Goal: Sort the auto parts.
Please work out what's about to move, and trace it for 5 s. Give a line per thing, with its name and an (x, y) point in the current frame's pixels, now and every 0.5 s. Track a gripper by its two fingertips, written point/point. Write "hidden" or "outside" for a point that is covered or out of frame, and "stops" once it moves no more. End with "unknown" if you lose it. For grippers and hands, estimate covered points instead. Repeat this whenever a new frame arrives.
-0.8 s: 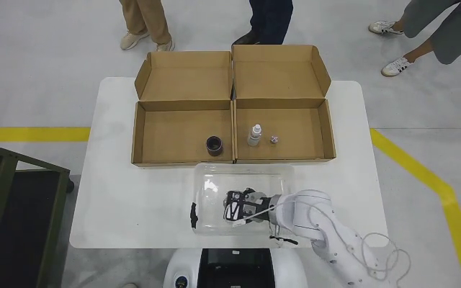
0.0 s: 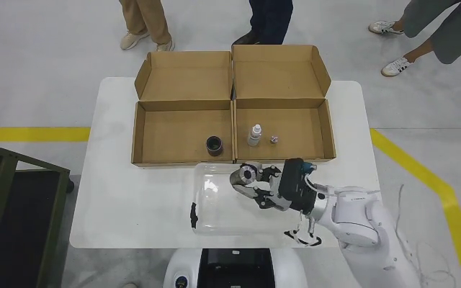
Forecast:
silver cylindrical metal part: (246, 175) (265, 155) (279, 139) (249, 152) (213, 150) hidden hidden hidden hidden hidden hidden
robot's right gripper: (234, 186)/(240, 168) (256, 158)/(261, 144) (266, 148)/(270, 136) (234, 161)/(243, 148) (203, 159)/(212, 146) (183, 151)/(192, 139) (179, 151)/(188, 140) (178, 150)/(187, 140) (179, 149)/(188, 139) (181, 151)/(191, 141) (168, 158)/(188, 134)

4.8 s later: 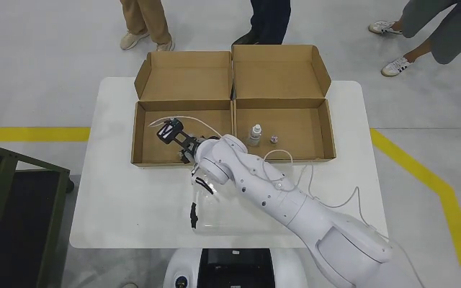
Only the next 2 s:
robot's right gripper: (178, 155)/(193, 139) (155, 161)/(184, 125) (173, 172)/(200, 126) (224, 160)/(258, 123) (281, 152)/(318, 127)

